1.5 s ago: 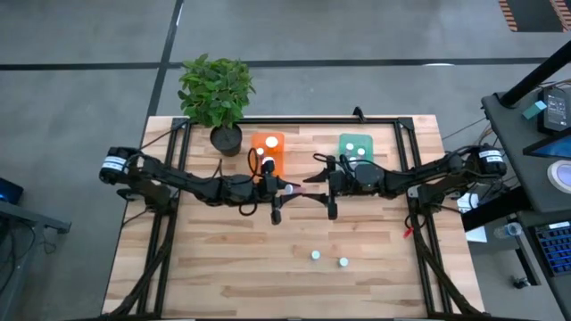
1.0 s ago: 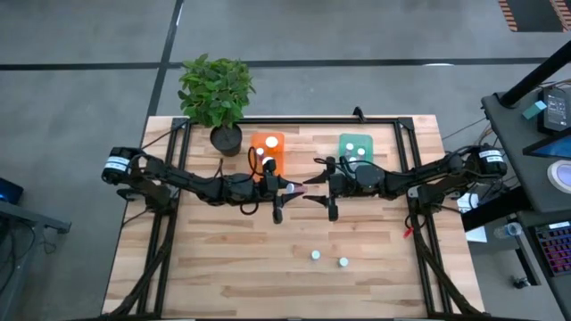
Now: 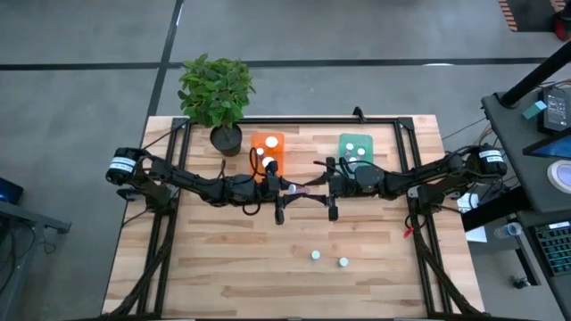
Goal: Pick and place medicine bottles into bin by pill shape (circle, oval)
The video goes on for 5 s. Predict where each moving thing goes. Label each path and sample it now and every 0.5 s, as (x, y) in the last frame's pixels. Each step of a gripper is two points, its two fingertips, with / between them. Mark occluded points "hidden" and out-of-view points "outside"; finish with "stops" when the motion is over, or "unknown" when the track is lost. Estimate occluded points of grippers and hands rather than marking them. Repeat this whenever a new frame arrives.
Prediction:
white-capped bottle of pink pills: (298, 189) (298, 189) (298, 189) (303, 187) (318, 180) stops
robot's left gripper: (304, 187)/(305, 192) (304, 187)/(305, 192) (304, 186)/(305, 196) (299, 183)/(300, 194) (300, 175)/(302, 187) (302, 172)/(304, 185) (308, 173)/(309, 186) (313, 169)/(315, 188) (316, 166)/(319, 185) (319, 168)/(321, 185) (319, 172)/(320, 181)
robot's right gripper: (302, 194)/(302, 185) (302, 193)/(302, 187) (302, 193)/(302, 187) (305, 192)/(305, 185) (325, 182)/(325, 176) stops

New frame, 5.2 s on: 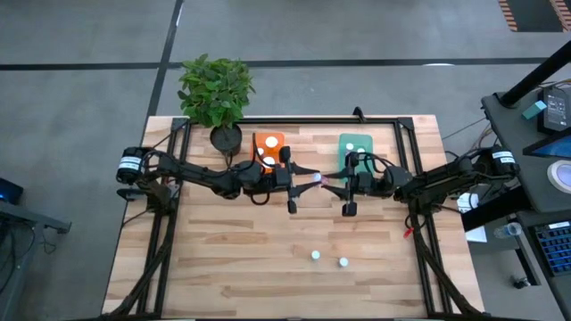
white-capped bottle of pink pills: (321, 179) (327, 176) (333, 173) (339, 170) (347, 167) stops
robot's left gripper: (319, 173)/(320, 180) (319, 173)/(320, 180) (330, 167)/(331, 174) (353, 160)/(354, 166) (351, 163)/(352, 168) (349, 159)/(350, 165) (346, 161)/(348, 167) (346, 161)/(348, 167) (346, 162)/(348, 169) (334, 169)/(334, 178) (312, 178)/(313, 188)
robot's right gripper: (321, 184)/(322, 176) (326, 184)/(328, 168) (352, 171)/(353, 156) (355, 168)/(357, 153) (354, 169)/(356, 154) (353, 169)/(355, 155) (353, 169)/(355, 154) (353, 169)/(355, 154) (351, 172)/(353, 158) (352, 176)/(352, 164) (336, 193)/(337, 184)

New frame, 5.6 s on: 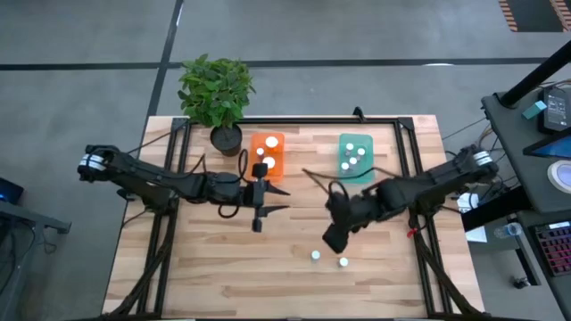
robot's left gripper: (291, 195)/(290, 204) (286, 209)/(284, 219) (285, 209)/(284, 219) (285, 209)/(284, 219) (285, 209)/(284, 219) (285, 209)/(284, 218) (283, 201)/(282, 210) (270, 190)/(270, 199) (261, 178)/(262, 188) (257, 170)/(259, 180) (256, 169)/(258, 179)
robot's right gripper: (328, 236)/(335, 227) (340, 264)/(350, 255) (340, 266)/(350, 257) (338, 269)/(348, 259) (340, 268)/(346, 262) (346, 262)/(351, 256) (331, 222)/(336, 218) (301, 185)/(305, 179) (281, 159)/(283, 153) (280, 147)/(281, 141) (281, 150)/(282, 145)

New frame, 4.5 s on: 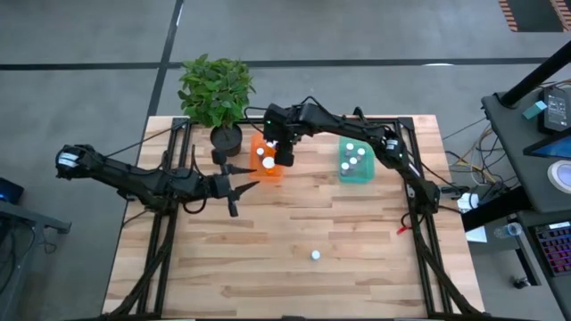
robot's left gripper: (257, 170)/(259, 180) (256, 169)/(258, 179) (256, 169)/(258, 178) (255, 166)/(257, 175) (255, 166)/(257, 175) (255, 166)/(257, 175) (255, 167)/(257, 176) (255, 167)/(258, 176) (255, 167)/(258, 176) (257, 171)/(259, 180) (270, 185)/(271, 195)
robot's right gripper: (280, 147)/(281, 141) (281, 150)/(282, 145) (277, 153)/(279, 147) (278, 154)/(279, 149) (278, 155)/(279, 148) (277, 155)/(279, 146) (279, 161)/(281, 150) (285, 195)/(287, 184) (289, 236)/(297, 228) (309, 254)/(319, 247) (314, 258)/(324, 252)

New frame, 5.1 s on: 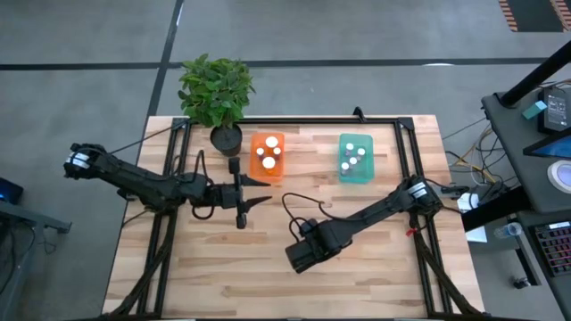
robot's right gripper: (313, 258)/(324, 251) (309, 259)/(322, 252) (310, 257)/(319, 252) (311, 256)/(318, 253) (312, 251)/(318, 247) (316, 216)/(321, 211) (322, 179)/(327, 174) (347, 164)/(352, 160) (359, 160)/(363, 157) (360, 164)/(364, 160) (358, 165)/(362, 161)

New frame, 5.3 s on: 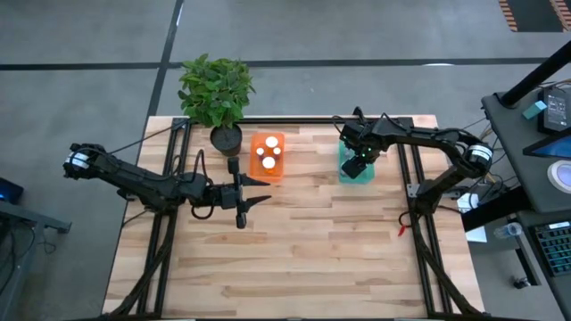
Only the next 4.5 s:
robot's left gripper: (270, 185)/(271, 195) (270, 185)/(271, 195) (270, 185)/(271, 195) (270, 185)/(271, 195) (266, 185)/(266, 194) (251, 182)/(252, 191) (230, 173)/(232, 182) (222, 169)/(225, 178) (213, 166)/(215, 175) (215, 169)/(218, 178)
robot's right gripper: (357, 165)/(362, 161) (358, 166)/(364, 160) (351, 156)/(357, 151) (324, 165)/(328, 158) (320, 177)/(321, 170) (335, 176)/(336, 171) (349, 174)/(350, 169) (359, 173)/(360, 169) (371, 171)/(372, 167) (363, 179)/(364, 176)

